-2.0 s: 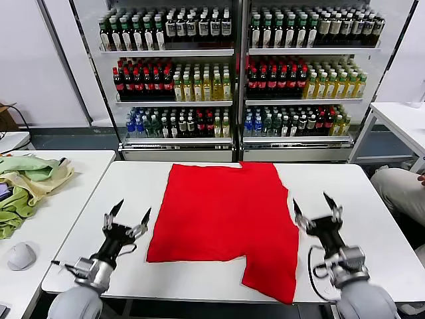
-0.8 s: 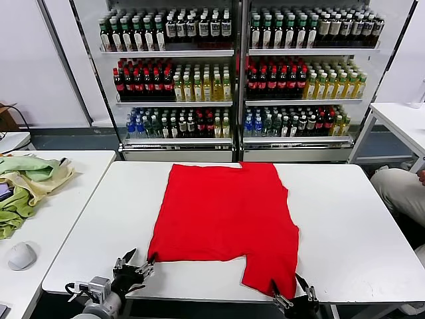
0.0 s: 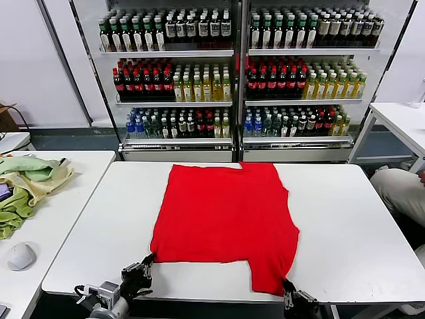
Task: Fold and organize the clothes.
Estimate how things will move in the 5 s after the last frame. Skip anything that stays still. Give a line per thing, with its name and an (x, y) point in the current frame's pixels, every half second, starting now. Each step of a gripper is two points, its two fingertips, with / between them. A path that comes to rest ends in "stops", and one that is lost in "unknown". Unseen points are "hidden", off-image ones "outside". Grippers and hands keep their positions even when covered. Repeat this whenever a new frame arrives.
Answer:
red T-shirt: (229, 220) (226, 233) (224, 227) (224, 215) (223, 213) (222, 213) (222, 213) (223, 213) (222, 219) (219, 234) (218, 242)
robot's left gripper: (152, 258)/(153, 258) (142, 276)/(144, 277) (142, 246)/(143, 247) (152, 229)/(153, 229) (150, 224)/(152, 225) (133, 220)/(147, 224) (131, 236)/(155, 239) (141, 236)/(152, 238) (143, 239)/(145, 240) (129, 264)/(133, 265) (114, 236)/(135, 242)
robot's right gripper: (285, 277)/(283, 278) (290, 280)/(288, 281) (283, 245)/(281, 246) (279, 230)/(276, 231) (280, 227)/(274, 228) (297, 234)/(275, 239) (298, 250)/(272, 253) (287, 253)/(277, 253) (287, 259)/(285, 259) (292, 278)/(285, 279) (305, 243)/(279, 247)

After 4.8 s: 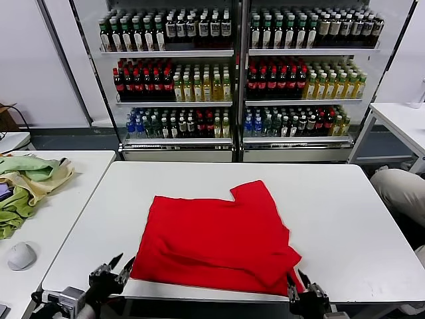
red T-shirt: (218, 242) (218, 242) (218, 242) (218, 242) (217, 242) (215, 241) (213, 242) (211, 244) (210, 248) (210, 251) (210, 252)
robot's left gripper: (118, 250)/(133, 254) (114, 217)/(140, 224) (128, 197)/(149, 202) (138, 192)/(157, 197) (141, 193)/(157, 197) (151, 197)/(154, 198) (148, 189)/(149, 189) (146, 210)/(148, 211) (142, 225)/(143, 225) (138, 223)/(139, 224) (133, 228)/(136, 229)
robot's right gripper: (303, 262)/(284, 265) (294, 212)/(267, 214) (274, 177)/(252, 178) (267, 179)/(246, 179) (261, 182)/(245, 181) (253, 182)/(250, 182) (261, 175)/(260, 175) (273, 201)/(271, 201) (282, 224)/(279, 225) (285, 236)/(283, 237) (292, 244)/(282, 245)

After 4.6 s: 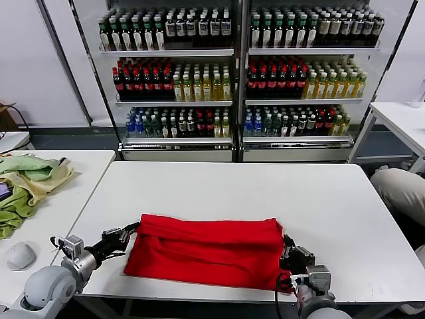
red T-shirt: (210, 252) (210, 252) (210, 252) (210, 253) (211, 253) (204, 252) (131, 243) (149, 241) (155, 243) stops
robot's left gripper: (138, 224)/(139, 225) (132, 227)/(138, 230) (127, 228)/(149, 228) (124, 243)/(147, 238) (140, 245)/(148, 243) (133, 241)/(135, 241) (58, 222)/(60, 221) (129, 219)/(131, 219) (175, 215)/(185, 216) (130, 213)/(156, 212) (107, 235)/(133, 232)
robot's right gripper: (285, 238)/(283, 239) (295, 244)/(282, 245) (305, 248)/(275, 250) (305, 249)/(274, 251) (305, 249)/(275, 251) (307, 245)/(276, 247) (306, 241)/(275, 243) (308, 242)/(277, 243) (309, 240)/(278, 242) (307, 238)/(276, 240) (306, 239)/(275, 241)

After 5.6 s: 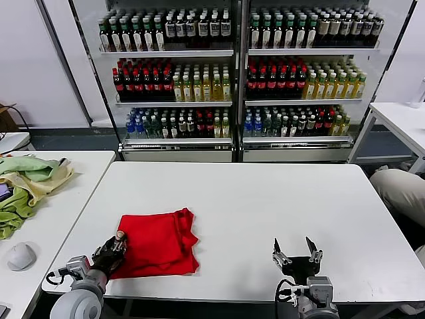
red T-shirt: (154, 244) (135, 241) (107, 233) (115, 229) (149, 231) (184, 232) (191, 232) (210, 228) (233, 223) (238, 224) (241, 225)
robot's left gripper: (115, 241)/(127, 238) (115, 232)/(117, 232) (68, 205)/(70, 204) (164, 219)/(165, 219) (210, 205)/(217, 204) (140, 185)/(164, 187) (102, 185)/(133, 189) (95, 185)/(126, 190) (106, 180)/(136, 187) (125, 170)/(155, 182) (128, 171)/(157, 180)
robot's right gripper: (306, 240)/(275, 241) (306, 238)/(275, 240) (306, 235)/(275, 237) (307, 236)/(276, 237) (307, 229)/(276, 231) (274, 223)/(246, 225) (237, 234)/(213, 234) (224, 232)/(216, 232) (263, 213)/(260, 213) (299, 206)/(281, 207) (331, 179)/(302, 182)

